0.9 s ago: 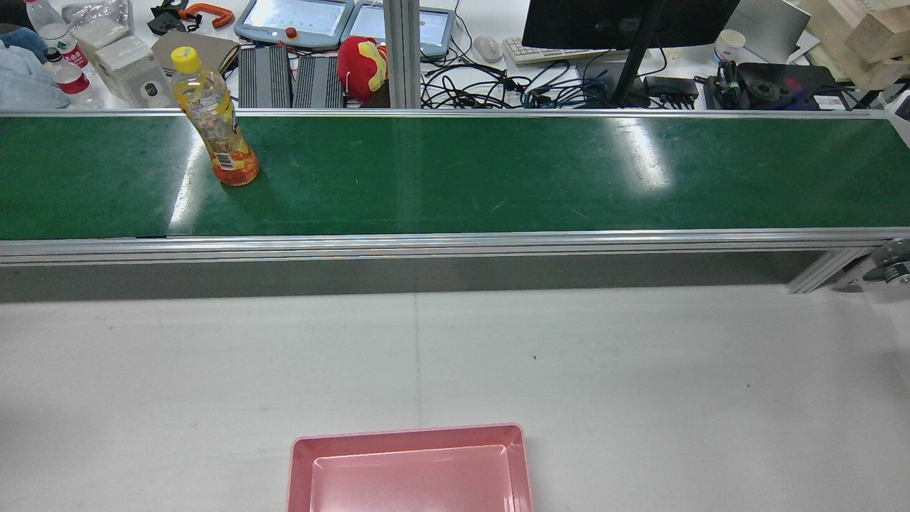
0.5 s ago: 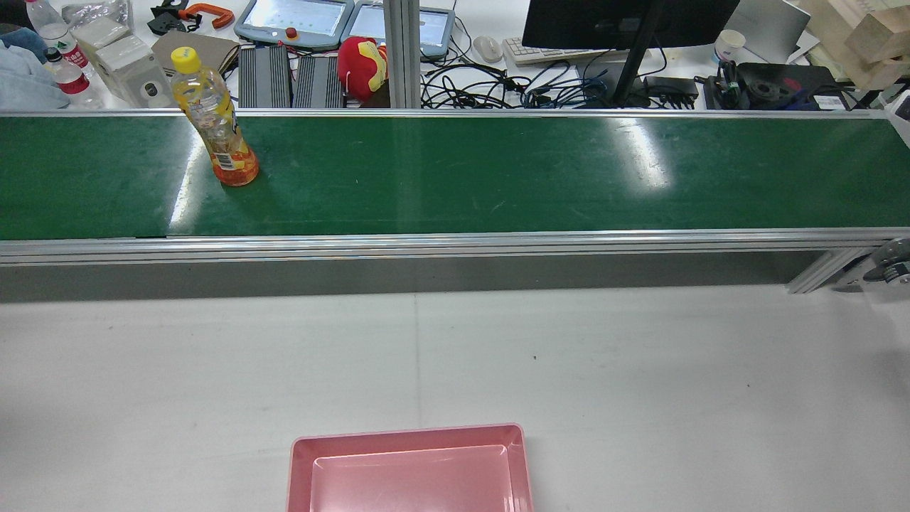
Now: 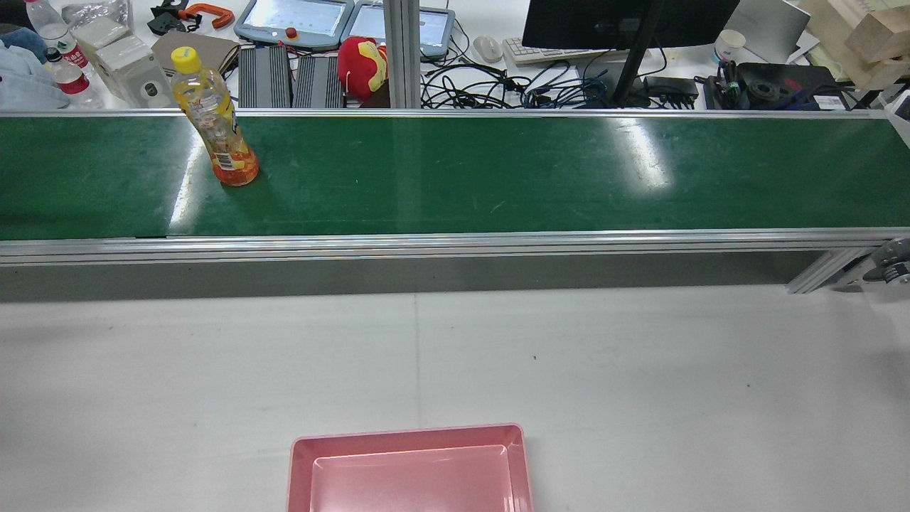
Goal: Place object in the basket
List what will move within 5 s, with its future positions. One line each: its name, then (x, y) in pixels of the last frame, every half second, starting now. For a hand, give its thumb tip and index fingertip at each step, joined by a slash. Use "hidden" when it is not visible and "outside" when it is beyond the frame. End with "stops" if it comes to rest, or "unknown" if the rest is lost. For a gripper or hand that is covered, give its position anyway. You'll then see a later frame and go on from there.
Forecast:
plastic drink bottle with yellow cap: (215, 119) (215, 119) (215, 119) (215, 119) (215, 119) (215, 119) (230, 114) (267, 146) (310, 191) (360, 285) (417, 429)
five-fingered robot hand: outside (31, 166)/(37, 67) (118, 168)/(128, 80) (159, 157)/(157, 75) (202, 155)/(191, 76) (223, 160)/(214, 78) (253, 129)/(255, 90) (293, 154)/(302, 127) (335, 202)/(349, 170) (385, 306)/(404, 258) (443, 465)/(468, 391)

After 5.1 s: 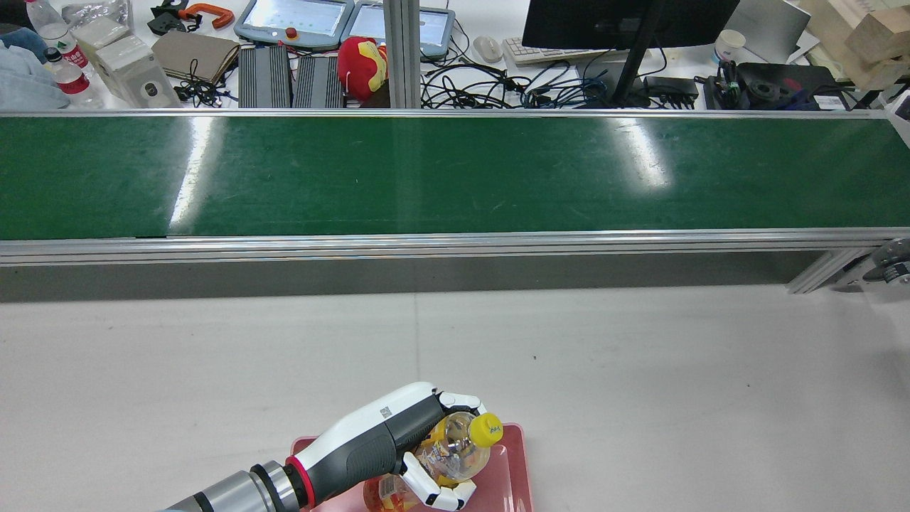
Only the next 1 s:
plastic drink bottle with yellow cap: (431, 465) (425, 482) (414, 488)
five-fingered robot hand: (458, 505)/(483, 424) (431, 511)/(473, 442) (454, 508)/(465, 454)

